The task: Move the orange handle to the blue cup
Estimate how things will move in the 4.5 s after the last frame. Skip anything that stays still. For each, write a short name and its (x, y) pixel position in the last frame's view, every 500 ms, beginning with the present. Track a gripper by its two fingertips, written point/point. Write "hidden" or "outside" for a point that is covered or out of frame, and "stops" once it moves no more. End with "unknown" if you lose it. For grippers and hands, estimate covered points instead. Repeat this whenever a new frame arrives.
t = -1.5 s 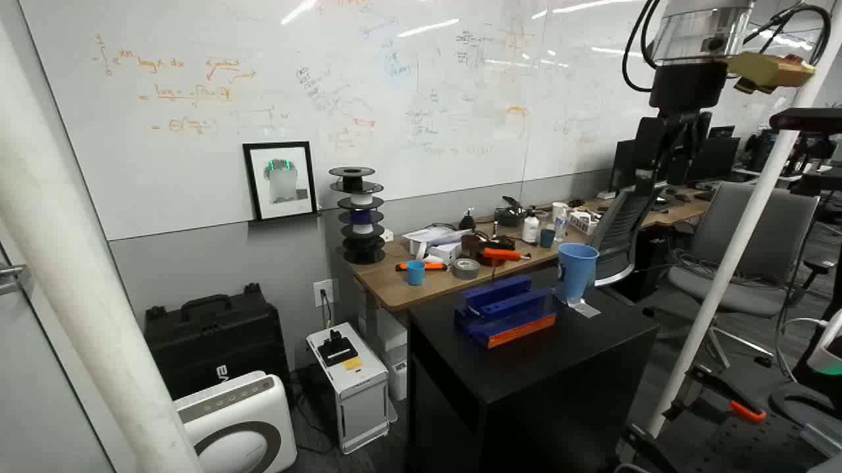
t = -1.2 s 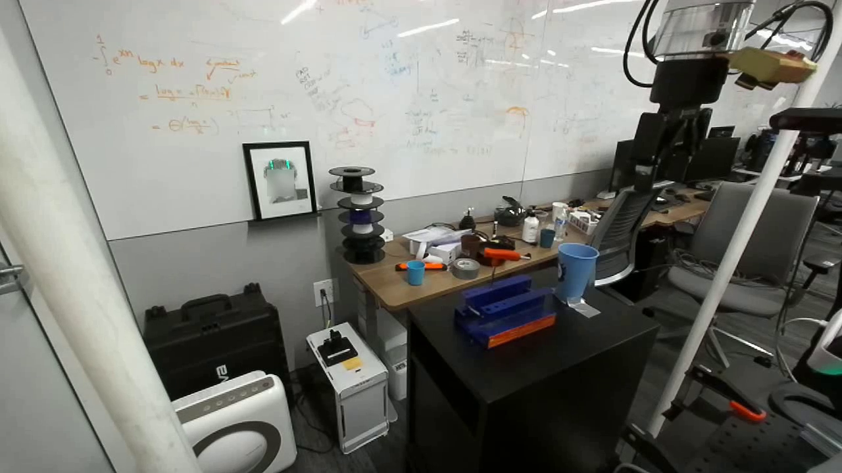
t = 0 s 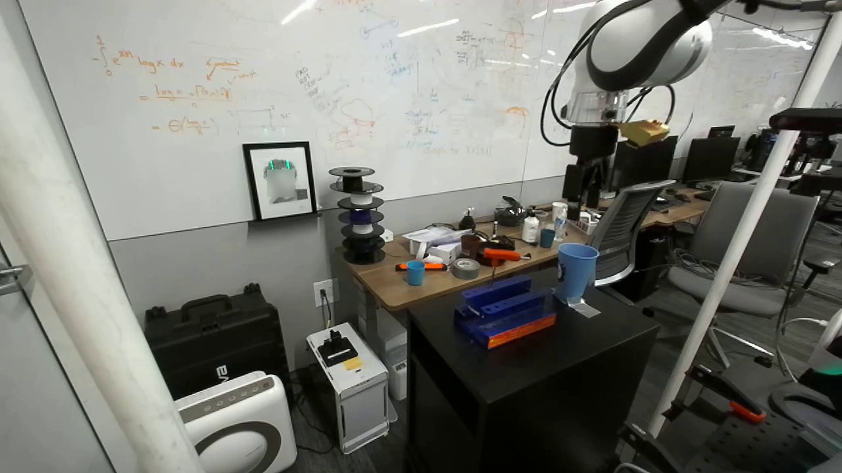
orange T-handle hex key: (500, 260) (500, 260) (500, 260) (501, 261) (504, 260) (509, 239) (523, 198) (567, 178) (598, 194) (600, 230)
gripper: (591, 208)/(574, 220) (537, 231)/(522, 244) (516, 247)/(503, 262) (504, 261)/(497, 271) (501, 260)/(499, 264) (506, 238)/(504, 242) (517, 199)/(514, 202) (573, 162)/(569, 164) (600, 196)/(595, 198) (602, 231)/(596, 233)

